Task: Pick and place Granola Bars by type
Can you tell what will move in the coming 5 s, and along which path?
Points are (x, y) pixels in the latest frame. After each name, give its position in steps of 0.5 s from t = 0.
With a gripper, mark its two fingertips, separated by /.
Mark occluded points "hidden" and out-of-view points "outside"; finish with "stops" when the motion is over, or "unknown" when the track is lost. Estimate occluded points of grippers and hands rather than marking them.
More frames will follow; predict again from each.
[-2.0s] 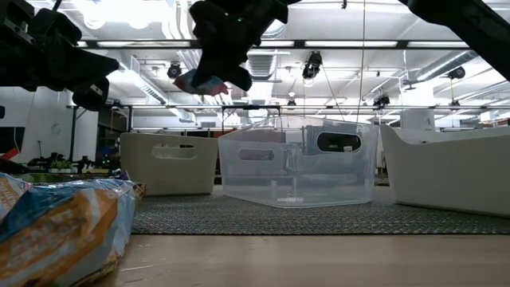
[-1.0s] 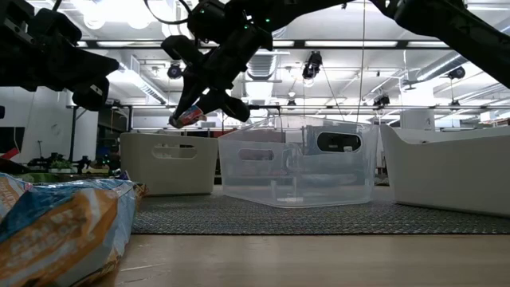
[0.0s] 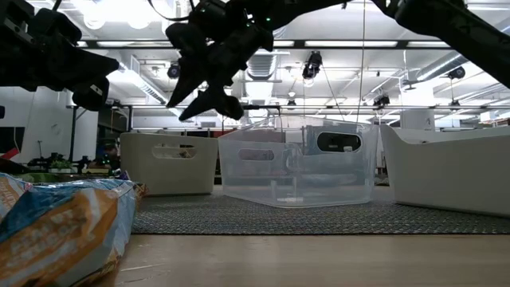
robot's right gripper: (173, 107)/(181, 117) (195, 101)/(195, 101) (241, 97)/(241, 97) (270, 92)/(270, 92) (315, 100)/(315, 100) (330, 129)/(330, 129) (326, 133)/(324, 134) (332, 143)/(324, 142) (325, 135)/(317, 134) (316, 150)/(308, 149) (314, 168)/(306, 166)

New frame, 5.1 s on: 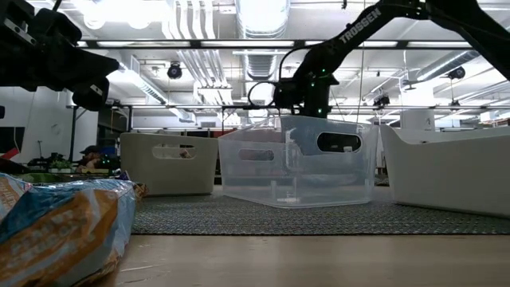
blue and orange granola bar: hidden hidden hidden hidden hidden hidden (317, 118) (341, 80) (382, 74) (432, 75) (451, 72)
robot's right gripper: (314, 171)/(307, 169) (314, 179)/(307, 176) (313, 185)/(306, 183) (313, 186)/(308, 184) (310, 185)/(308, 184) (307, 174)/(305, 174) (298, 123)/(298, 124) (327, 78)/(326, 80) (367, 74)/(365, 77) (422, 76)/(417, 79) (444, 78)/(438, 82)

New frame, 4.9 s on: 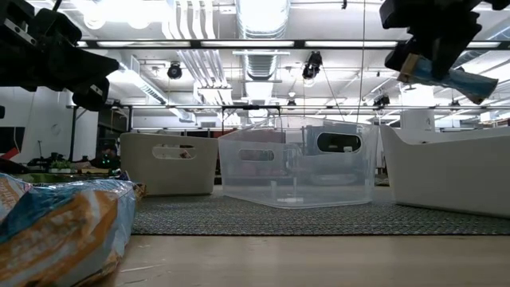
blue and orange granola bar: (447, 77) (465, 52) (483, 42) (490, 56) (488, 67) (488, 69) (485, 65) (469, 52) (456, 26) (438, 6) (433, 4)
robot's right gripper: (438, 80)/(432, 83) (460, 51)/(454, 57) (493, 42)/(486, 50) (502, 60)/(497, 68) (503, 80)/(498, 86) (495, 74)/(492, 81) (487, 69)/(485, 77) (447, 57)/(447, 64) (424, 31)/(425, 39) (400, 0)/(400, 9) outside/(400, 8)

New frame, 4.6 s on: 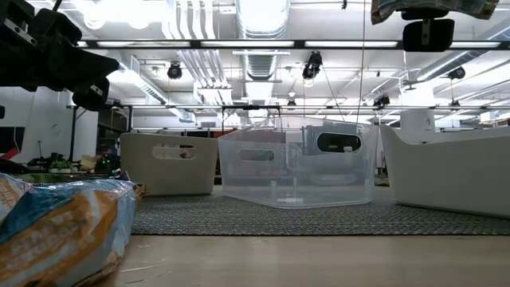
blue and orange granola bar: (433, 3) (433, 4) (433, 4) hidden hidden hidden hidden hidden hidden (467, 13) (457, 6)
robot's right gripper: outside/(399, 8) outside/(400, 8) outside/(399, 8) outside outside outside outside outside outside (447, 22)/(450, 31) (429, 2)/(430, 12)

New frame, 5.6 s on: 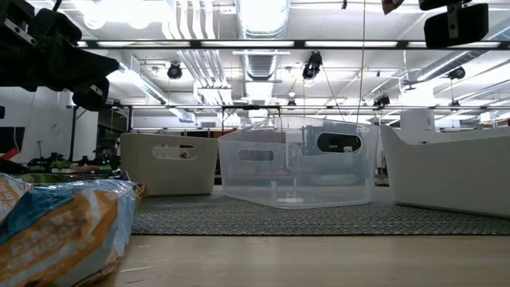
blue and orange granola bar: (438, 0) (443, 0) hidden hidden hidden hidden hidden (494, 73) (495, 97) (496, 109) (498, 113)
robot's right gripper: outside outside outside outside outside outside (446, 4)/(447, 14) (508, 72)/outside (505, 105)/outside (505, 109)/outside (507, 119)/outside

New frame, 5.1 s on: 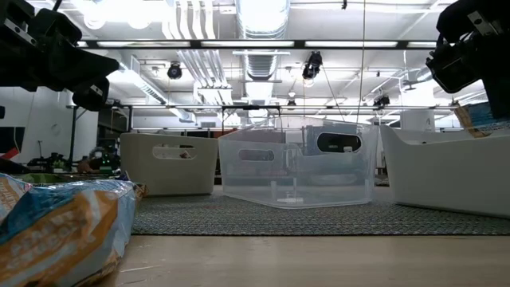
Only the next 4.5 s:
robot's right gripper: (507, 119)/outside (508, 121)/outside (508, 122)/outside (507, 121)/outside (502, 117)/outside (494, 104)/(495, 105) outside outside (378, 9)/(378, 9) (373, 59)/(373, 60)

